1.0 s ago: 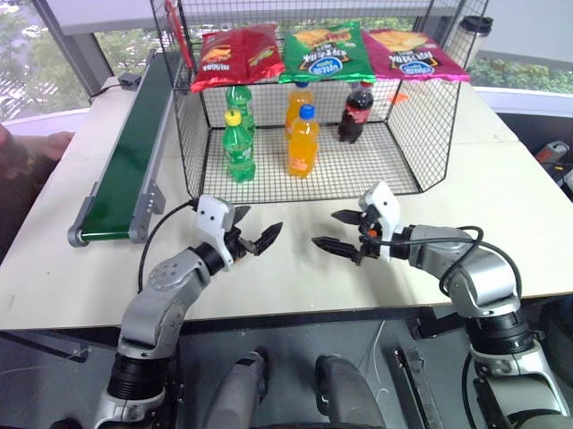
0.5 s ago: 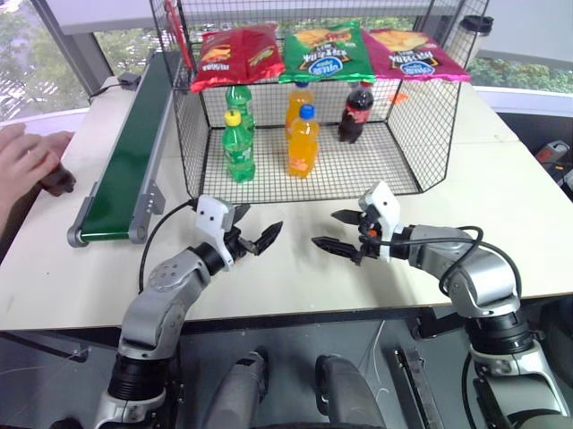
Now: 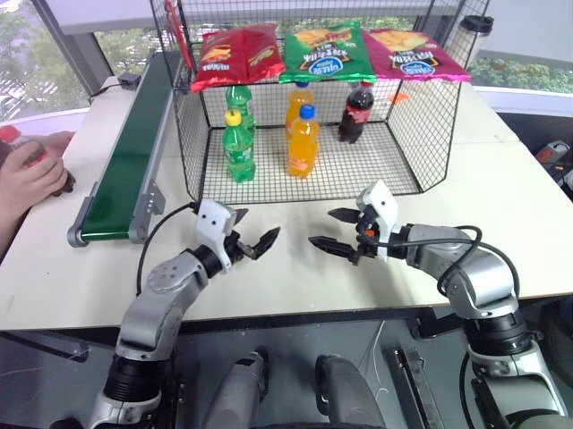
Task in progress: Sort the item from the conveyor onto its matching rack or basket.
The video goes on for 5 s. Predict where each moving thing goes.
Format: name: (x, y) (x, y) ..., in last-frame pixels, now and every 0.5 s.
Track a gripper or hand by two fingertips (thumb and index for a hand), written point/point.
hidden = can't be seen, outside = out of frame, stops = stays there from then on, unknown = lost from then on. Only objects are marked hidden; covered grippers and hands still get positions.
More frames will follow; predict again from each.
cola bottle with red cap: (38, 162) (52, 88) (148, 57) (139, 73) (127, 95) (117, 121) (101, 156) (91, 183) (153, 149) (271, 209) (292, 223)
left gripper: (248, 209)/(280, 227) (253, 211)/(285, 231) (253, 211)/(285, 231) (219, 196)/(254, 217) (145, 183)/(189, 198) (84, 197)/(133, 198) (79, 196)/(129, 194) (86, 198)/(133, 200) (146, 164)/(189, 173) (261, 217)/(286, 240) (281, 229)/(304, 251)
right gripper: (308, 239)/(328, 213) (308, 239)/(328, 213) (308, 239)/(328, 213) (301, 237)/(319, 207) (291, 235)/(306, 200) (284, 240)/(296, 202) (286, 240)/(297, 203) (287, 240)/(299, 202) (289, 239)/(302, 201) (292, 232)/(308, 196) (295, 233)/(310, 196)
human hand on the left: (39, 144)/(57, 158) (59, 79)/(73, 81) (143, 49)/(162, 49) (98, 28)/(122, 42) outside outside outside outside outside outside outside

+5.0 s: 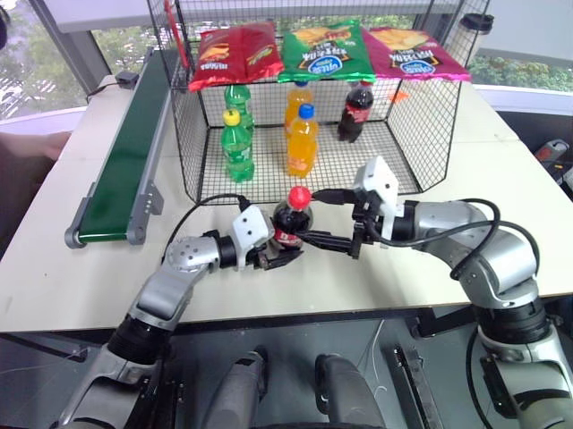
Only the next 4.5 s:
cola bottle with red cap: (292, 223) (303, 227) (306, 226) (306, 225) (318, 203) (351, 163) (371, 147) (378, 144) stops
left gripper: (281, 229)/(304, 251) (292, 232)/(314, 256) (295, 232)/(317, 255) (295, 216)/(324, 250) (267, 212)/(292, 243) (245, 203)/(275, 229) (245, 202)/(278, 224) (250, 204)/(283, 225) stops
right gripper: (295, 233)/(310, 196) (295, 225)/(308, 192) (295, 215)/(307, 193) (295, 213)/(306, 193) (311, 186)/(322, 172) (347, 144)/(358, 131) (366, 127)/(380, 115) (367, 120)/(389, 107) (366, 128)/(397, 110) (372, 148)/(402, 128)

